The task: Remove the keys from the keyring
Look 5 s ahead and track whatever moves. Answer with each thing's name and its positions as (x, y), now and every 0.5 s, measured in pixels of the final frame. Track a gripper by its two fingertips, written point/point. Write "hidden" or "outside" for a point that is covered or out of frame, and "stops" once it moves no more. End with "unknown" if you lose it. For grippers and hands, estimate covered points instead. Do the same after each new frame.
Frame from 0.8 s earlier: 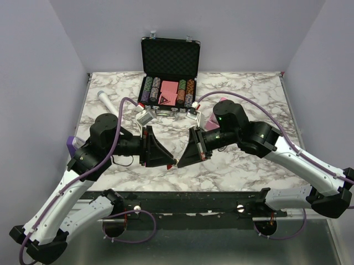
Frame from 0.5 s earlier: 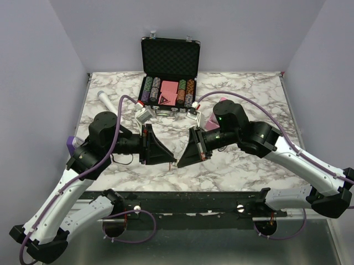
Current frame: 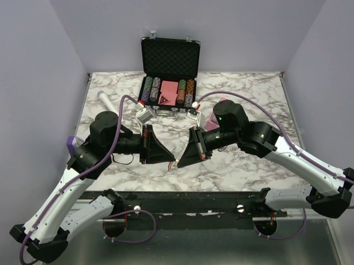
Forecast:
red key tag with ring: (170, 166) (170, 164) (169, 160) (166, 150) (162, 147) (159, 146) (152, 147) (153, 152) (151, 161) (150, 166) (150, 166)
small silver key: (177, 163) (176, 161) (174, 158) (171, 151) (170, 149) (170, 147) (176, 147) (187, 156) (190, 158) (192, 162) (194, 167)
robot's left gripper: (174, 156)/(174, 157) (174, 156)/(174, 156) (172, 149)/(172, 149) (169, 139)/(169, 139) (163, 135)/(163, 135) (157, 133)/(157, 133) (150, 137)/(150, 137) (150, 147)/(150, 147) (149, 154)/(149, 154) (136, 146)/(152, 140) (118, 147)/(135, 144)
robot's right gripper: (178, 166)/(178, 166) (178, 165)/(178, 165) (175, 159)/(175, 159) (172, 154)/(172, 154) (171, 152)/(171, 152) (171, 150)/(171, 150) (176, 150)/(176, 150) (188, 159)/(188, 159) (192, 162)/(192, 162) (192, 163)/(192, 163) (196, 172)/(196, 172)

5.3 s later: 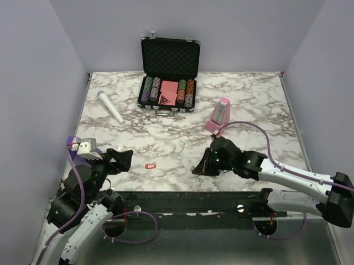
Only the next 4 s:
small silver key: (194, 169) (183, 160) hidden (184, 161) stops
robot's right gripper: (194, 172)/(194, 172) (181, 157)/(181, 157) (176, 151)/(191, 156) (178, 148)/(195, 152) (208, 123)/(225, 126) (223, 129)/(239, 135) (229, 147)/(241, 149) (228, 153)/(239, 155) (221, 159)/(233, 160)

